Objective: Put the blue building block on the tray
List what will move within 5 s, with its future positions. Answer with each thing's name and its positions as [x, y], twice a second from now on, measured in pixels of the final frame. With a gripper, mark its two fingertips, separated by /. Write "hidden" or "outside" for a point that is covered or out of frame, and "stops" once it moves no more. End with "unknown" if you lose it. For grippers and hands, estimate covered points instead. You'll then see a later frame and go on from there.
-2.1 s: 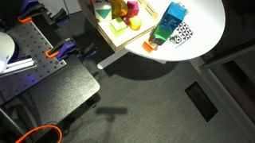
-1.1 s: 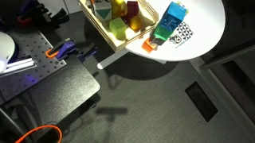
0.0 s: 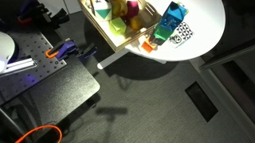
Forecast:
blue building block: [173, 17] [173, 17] [173, 17] [173, 17] [173, 17] [173, 17] [172, 16] [169, 11] [167, 5] [162, 2] [156, 8]
black robot gripper: outside outside outside [186, 13]/[166, 0] [190, 18]/[168, 0] [187, 21]/[167, 2] [180, 22]/[165, 8] [177, 16]/[163, 4] [175, 9]/[161, 0] [170, 4]/[155, 0] [166, 3]/[151, 0]

